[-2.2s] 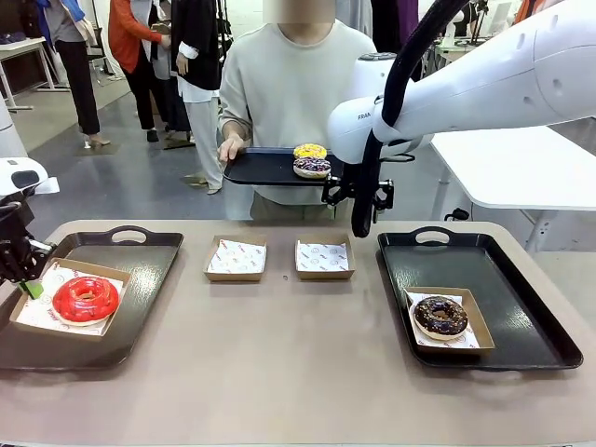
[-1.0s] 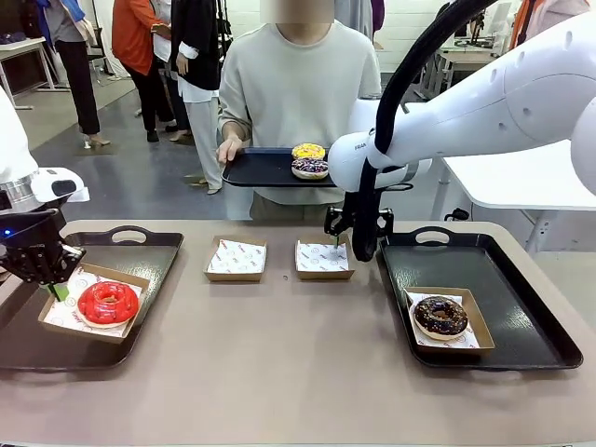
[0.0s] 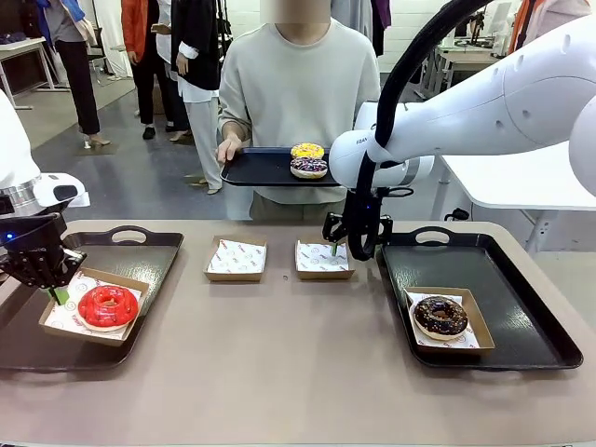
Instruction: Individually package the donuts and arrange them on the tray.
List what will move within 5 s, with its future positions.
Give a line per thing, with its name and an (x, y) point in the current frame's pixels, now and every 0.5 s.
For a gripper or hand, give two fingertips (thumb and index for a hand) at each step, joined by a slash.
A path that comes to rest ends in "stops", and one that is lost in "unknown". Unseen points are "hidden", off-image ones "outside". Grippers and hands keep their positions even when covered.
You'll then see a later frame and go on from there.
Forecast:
red glazed donut: (108, 308) (110, 313) (110, 318) (107, 321) stops
paper-lined cardboard box: (95, 306) (98, 311) (97, 316) (95, 321) stops
paper-lined cardboard box: (324, 257) (324, 257) (324, 257) (324, 257) (327, 258) (326, 251) (323, 219) (318, 209) (313, 207) stops
hand on the left: (229, 159)/(222, 163) (229, 159)/(222, 163) (229, 159)/(221, 163) (228, 159)/(221, 162) (228, 159)/(221, 163) (229, 159)/(221, 163) (230, 159)/(222, 163) (230, 156)/(223, 165) (240, 155)/(237, 165) (290, 159)/(307, 160) (297, 147)/(316, 143)
robot's left gripper: (61, 302)/(61, 302) (65, 308)/(64, 308) (73, 309)/(57, 310) (75, 308)/(51, 309) (83, 303)/(38, 304) (89, 292)/(44, 299) (25, 245)/(12, 273) outside outside stops
robot's right gripper: (371, 256)/(335, 254) (371, 257)/(335, 255) (359, 263)/(345, 262) (354, 264)/(351, 264) (353, 264)/(352, 264) (353, 255)/(352, 255) (352, 221)/(352, 221) (344, 210)/(343, 210) stops

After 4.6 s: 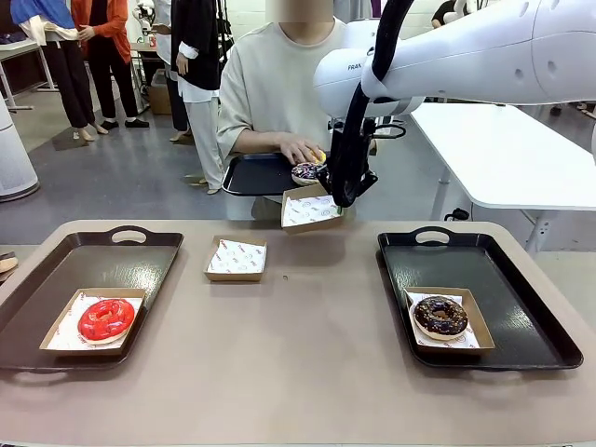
paper-lined cardboard box: (312, 208) (312, 208) (312, 208) (312, 209) (313, 208) (313, 208) (314, 208) (374, 201) (414, 208) (423, 214) (422, 213)
yellow sprinkled donut: (309, 156) (302, 140) (307, 168) (314, 207) (312, 208) (310, 209) (308, 210) (367, 203) (405, 210) (414, 215) (413, 214)
purple sprinkled donut: (310, 174) (310, 176) (310, 176) (309, 176) (305, 176) (301, 177) (297, 177) (298, 175) (302, 174) (310, 172) (315, 170)
small black tray: (289, 174) (289, 176) (289, 176) (290, 177) (285, 177) (280, 178) (276, 178) (276, 177) (281, 174) (289, 172) (294, 171)
hand on the left: (300, 160)/(321, 158) (297, 143)/(315, 139) (308, 162)/(318, 170) (322, 191)/(324, 214) (287, 186)/(285, 203) (252, 180)/(246, 192) (217, 175)/(208, 181) (217, 172)/(208, 178) (223, 170)/(214, 175) (231, 168)/(223, 172) (235, 167)/(227, 171)
hand on the right: outside outside outside outside outside outside outside (338, 170)/(345, 178) (343, 170)/(350, 177) (351, 169)/(358, 176) (356, 167)/(362, 175)
robot's left gripper: outside outside outside outside outside outside outside (5, 222)/outside (86, 213)/(56, 237) (140, 218)/(104, 232) (160, 231)/(123, 240)
robot's right gripper: (341, 211)/(340, 211) (341, 211)/(340, 211) (341, 211)/(340, 211) (341, 211)/(340, 211) (341, 211)/(340, 211) (341, 211)/(340, 211) (344, 209)/(343, 209) (400, 196)/(399, 196) (448, 210)/(447, 210) (455, 219)/(454, 219) (453, 216)/(452, 216)

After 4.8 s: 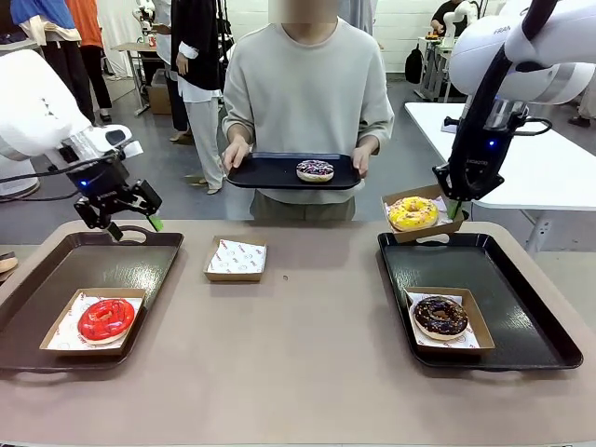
paper-lined cardboard box: (422, 213) (422, 213) (428, 216) (437, 223) (435, 231) (433, 239) (427, 245) (424, 249) stops
yellow sprinkled donut: (413, 214) (413, 214) (419, 217) (428, 224) (426, 232) (424, 240) (420, 247) (416, 251) stops
robot's left gripper: (158, 229)/(121, 239) (157, 229)/(120, 238) (165, 228)/(128, 235) (199, 225)/(161, 225) (207, 232)/(170, 230) (213, 239)/(177, 237) (221, 241)/(185, 241) (222, 248)/(186, 248) (222, 250)/(186, 250) (224, 252)/(189, 252) (214, 257)/(208, 257)
robot's right gripper: (453, 216)/(452, 216) (453, 216)/(452, 216) (455, 218)/(454, 218) (473, 228)/(472, 228) (467, 233)/(466, 233) (462, 241)/(462, 241) (457, 247)/(456, 247) (452, 252)/(451, 252) (450, 252)/(449, 252) (450, 252)/(449, 252) (453, 255)/(440, 254)

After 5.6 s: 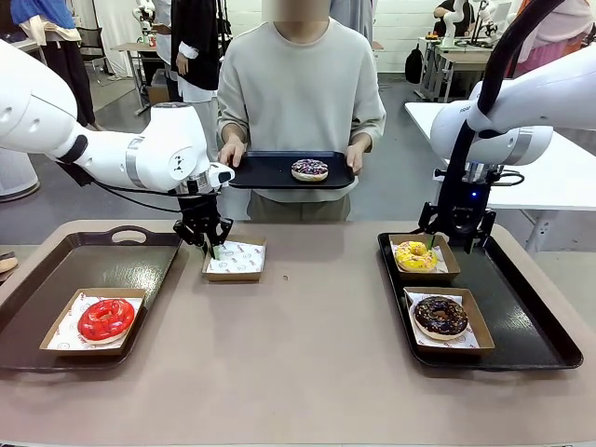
paper-lined cardboard box: (235, 259) (236, 251) (237, 242) (242, 231) (260, 210) (263, 210) (266, 210) (267, 210) (267, 211) (267, 211) (234, 213)
purple sprinkled donut: (309, 170) (309, 170) (309, 170) (309, 171) (310, 172) (309, 168) (307, 163) (294, 178) (271, 208) (266, 210) (237, 212)
hand on the left: (236, 167)/(225, 170) (236, 166)/(225, 170) (236, 165)/(225, 170) (237, 165)/(225, 171) (237, 166)/(226, 171) (261, 164)/(263, 166) (285, 163)/(300, 161) (296, 175)/(313, 177) (294, 191)/(293, 202) (271, 176)/(258, 184) (233, 167)/(224, 171)
robot's left gripper: (216, 256)/(207, 256) (212, 254)/(211, 254) (208, 247)/(208, 247) (219, 220)/(219, 220) (236, 201)/(235, 201) (242, 204)/(242, 204) (243, 201)/(242, 201) (243, 201)/(242, 201) (242, 201)/(242, 201) (242, 201)/(242, 201) (221, 201)/(220, 201)
robot's right gripper: (466, 252)/(430, 248) (466, 251)/(427, 246) (462, 231)/(426, 214) (542, 223)/(520, 185) (594, 256)/(586, 211) outside stops

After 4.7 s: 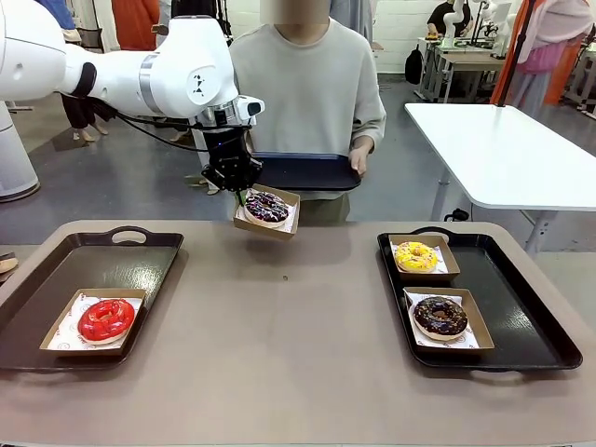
paper-lined cardboard box: (267, 211) (212, 213) (116, 232) (107, 235) (99, 238) (119, 239) (127, 244) (128, 249) (127, 255) stops
purple sprinkled donut: (266, 210) (218, 214) (124, 234) (115, 237) (107, 239) (127, 241) (134, 245) (134, 251) (133, 257) stops
small black tray: (295, 172) (284, 174) (276, 181) (297, 174) (318, 167) (362, 157) (402, 146) (441, 146) (481, 152) (493, 159) (505, 166)
hand on the left: (241, 166)/(232, 171) (227, 168)/(219, 170) (221, 173)/(212, 177) (238, 169)/(233, 176) (255, 165)/(253, 175) (308, 160)/(305, 169) (371, 155)/(372, 163) (432, 158)/(434, 166) (488, 168)/(491, 174) (504, 173)/(507, 180) (521, 179)/(523, 187)
hand on the right: (354, 169)/(360, 174) (344, 170)/(350, 175) (337, 176)/(344, 182) (352, 168)/(359, 173) (367, 159)/(375, 165) (393, 140)/(405, 141) (409, 127)/(422, 125) (427, 126)/(439, 124) (448, 132)/(459, 133) (463, 139)/(471, 140) (478, 147)/(483, 146)
robot's left gripper: (242, 201)/(242, 201) (181, 201)/(180, 201) (92, 222)/(91, 222) (74, 232)/(73, 232) (75, 230)/(74, 230) (95, 233)/(95, 233) (106, 236)/(105, 236) (105, 241)/(105, 242) (110, 247)/(98, 248) (117, 244)/(90, 245) (113, 237)/(78, 238)

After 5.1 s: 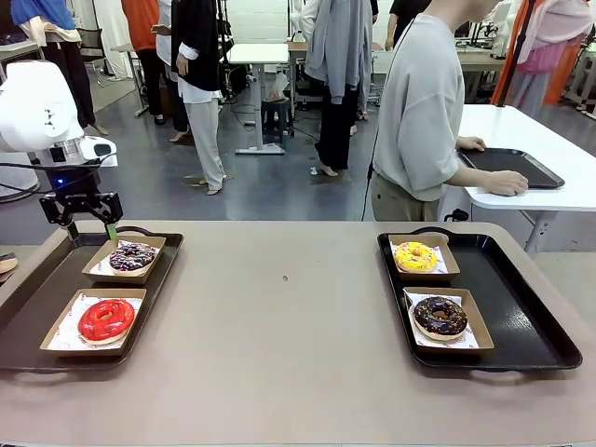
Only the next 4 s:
robot's left gripper: (111, 237)/(75, 238) (108, 240)/(67, 241) (108, 240)/(67, 241) (109, 239)/(69, 241) (52, 197)/(31, 224) outside outside stops

